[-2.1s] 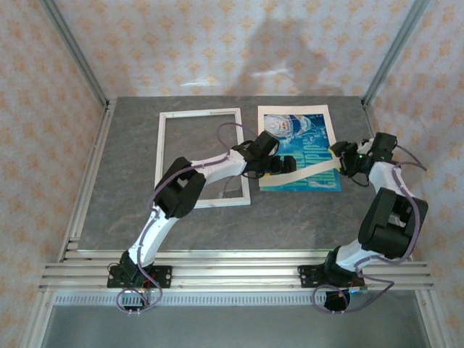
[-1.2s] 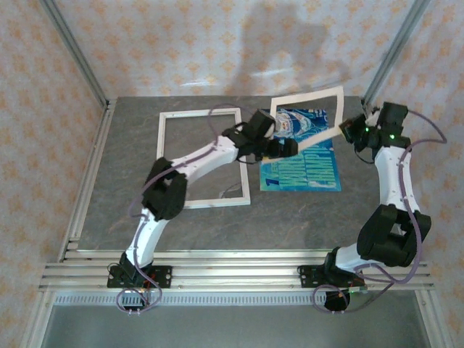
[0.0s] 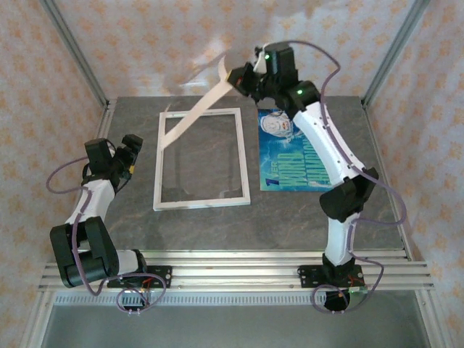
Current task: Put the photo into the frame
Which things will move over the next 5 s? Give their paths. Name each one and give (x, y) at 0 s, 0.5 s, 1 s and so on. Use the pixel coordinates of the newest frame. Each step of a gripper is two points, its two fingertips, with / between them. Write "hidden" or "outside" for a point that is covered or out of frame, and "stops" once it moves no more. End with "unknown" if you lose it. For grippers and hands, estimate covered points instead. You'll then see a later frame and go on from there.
cream mat border: (196, 102) (199, 139) (201, 157) (202, 160) (202, 160) (202, 160) (201, 160) (201, 159) stops
robot's left gripper: (132, 163)/(140, 141) (135, 163)/(146, 143) (144, 165)/(158, 147) (150, 166)/(165, 149) (165, 172)/(183, 158) (169, 175)/(187, 162) (169, 175)/(187, 161) (167, 167)/(187, 154) (146, 169)/(162, 152) (141, 168)/(155, 150) (139, 168)/(152, 149)
robot's right gripper: (227, 79)/(227, 79) (235, 137)/(235, 137) (243, 164)/(254, 173) (247, 170)/(261, 176) (241, 172)/(250, 175) (241, 175)/(247, 178) (241, 174)/(243, 175) (243, 175)/(243, 175) (244, 170)/(244, 170) (236, 169)/(236, 169) (232, 171)/(232, 171)

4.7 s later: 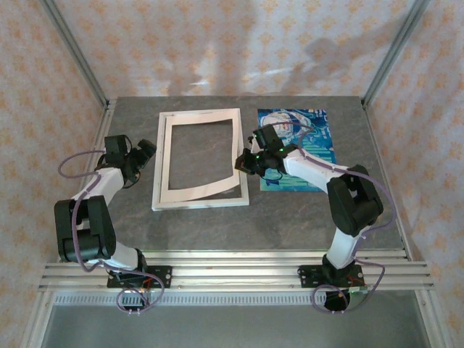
blue photo with white back: (297, 149) (297, 149) (297, 149) (297, 149) (297, 149) (297, 149) (297, 149) (297, 149) (296, 148) (295, 145) (290, 141)
robot's left gripper: (138, 168)/(152, 149) (140, 168)/(153, 149) (141, 167)/(154, 148) (143, 168)/(155, 149) (145, 168)/(157, 150) (161, 167)/(179, 152) (222, 163)/(243, 154) (269, 163)/(290, 157) (272, 167)/(293, 160) stops
robot's right gripper: (236, 168)/(236, 168) (233, 172)/(233, 172) (233, 171)/(233, 171) (232, 175)/(234, 176) (231, 169)/(245, 173) (251, 165)/(268, 170) (313, 161)/(329, 172) (328, 163)/(342, 175) (325, 163)/(338, 175) (323, 156)/(335, 167) (319, 139)/(326, 149)

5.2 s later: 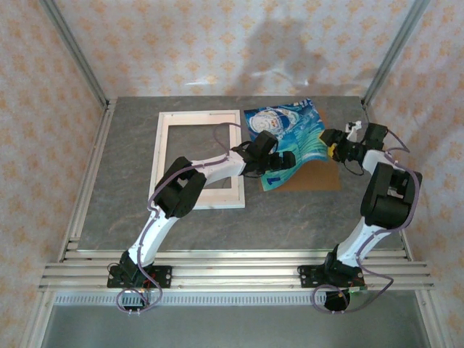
blue photo with white back: (288, 138) (289, 144) (289, 146) (283, 152) (281, 157) (280, 158) (278, 159) (257, 131) (225, 131) (202, 143) (200, 147)
robot's left gripper: (271, 168)/(292, 163) (270, 168)/(291, 164) (266, 171)/(288, 174) (286, 174)/(304, 191) (289, 168)/(301, 183) (297, 180)/(300, 184) (298, 182)/(298, 182) (253, 113)/(253, 113) (201, 144)/(201, 144) (182, 162)/(182, 162) (183, 164)/(183, 164)
robot's right gripper: (318, 137)/(323, 146) (321, 140)/(324, 145) (325, 155)/(325, 155) (319, 158)/(319, 158) (318, 163)/(318, 163) (316, 163)/(316, 163) (325, 132)/(335, 145) (317, 125)/(328, 141) (259, 151)/(271, 163) (236, 160)/(247, 171) (231, 166)/(241, 178)

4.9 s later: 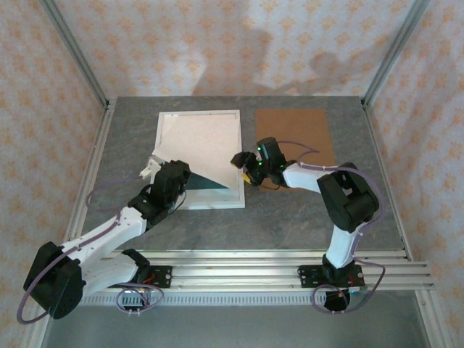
blue photo with white back: (200, 147) (199, 148) (197, 149) (198, 146) (207, 153) (207, 160) (203, 155) (198, 150) (194, 152) (192, 155) (191, 156)
robot's left gripper: (183, 163)/(183, 163) (181, 162)/(181, 162) (179, 163)/(179, 162) (180, 172)/(183, 159) (156, 168)/(162, 145) (147, 171)/(156, 150) (148, 174)/(159, 154) (148, 175)/(160, 156) stops
robot's right gripper: (232, 164)/(242, 175) (227, 169)/(238, 182) (226, 160)/(230, 167) (228, 156)/(228, 156) (239, 158)/(239, 158) (235, 158)/(235, 158) (229, 153)/(229, 153) (224, 143)/(224, 143) (220, 146)/(220, 146) (218, 155)/(218, 155) (216, 153)/(216, 153)

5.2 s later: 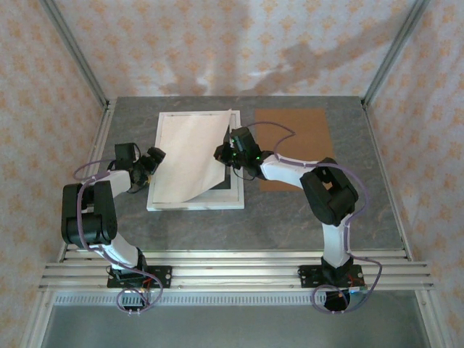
white picture frame: (197, 160) (197, 160) (197, 160) (197, 160) (197, 160) (197, 160) (197, 160) (197, 160) (192, 160) (182, 160) (181, 159)
blue photo with white back: (191, 156) (194, 157) (196, 158) (197, 159) (197, 159) (197, 159) (197, 159) (197, 159) (192, 159) (182, 158) (181, 158)
brown backing board: (295, 149) (295, 149) (295, 149) (295, 149) (295, 149) (295, 149) (295, 149) (296, 149) (285, 153) (268, 160) (265, 162)
robot's left gripper: (151, 175)/(163, 156) (151, 175)/(162, 156) (146, 161)/(158, 142) (165, 156)/(180, 140) (226, 147)/(247, 139) (261, 153)/(284, 150) (252, 160)/(275, 158) (259, 160)/(281, 157) (259, 160)/(280, 156) (268, 161)/(290, 158) (253, 158)/(274, 154)
robot's right gripper: (216, 153)/(216, 153) (214, 153)/(220, 156) (216, 154)/(233, 162) (258, 144)/(281, 154) (312, 154)/(333, 166) (322, 150)/(343, 160) (317, 155)/(338, 165) (317, 155)/(335, 165) (316, 160)/(334, 171) (291, 171)/(308, 182) (294, 174)/(313, 184)

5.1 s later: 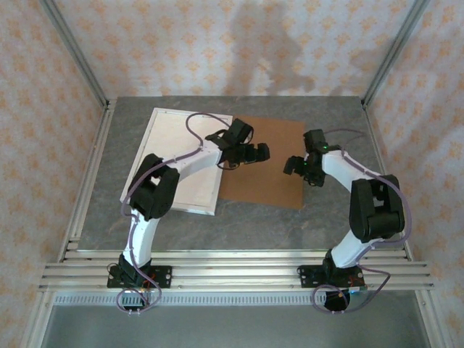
brown backing board: (265, 162) (265, 162) (273, 162) (273, 162) (273, 162) (273, 162) (273, 162) (273, 162) (273, 162) (273, 159) (254, 157)
robot's left gripper: (244, 161)/(266, 156) (234, 163)/(257, 158) (230, 161)/(253, 158) (230, 159)/(253, 158) (228, 158)/(251, 159) (225, 159)/(248, 159) (230, 161)/(253, 160) (235, 161)/(257, 158) (236, 161)/(257, 157) (237, 153)/(258, 149) (218, 150)/(238, 143)
robot's right gripper: (289, 172)/(310, 180) (290, 177)/(313, 182) (300, 177)/(322, 185) (299, 162)/(319, 171) (298, 163)/(318, 172) (301, 162)/(320, 171) (300, 162)/(316, 171) (296, 163)/(309, 169) (296, 162)/(309, 170) (296, 161)/(309, 169) (277, 160)/(290, 168)

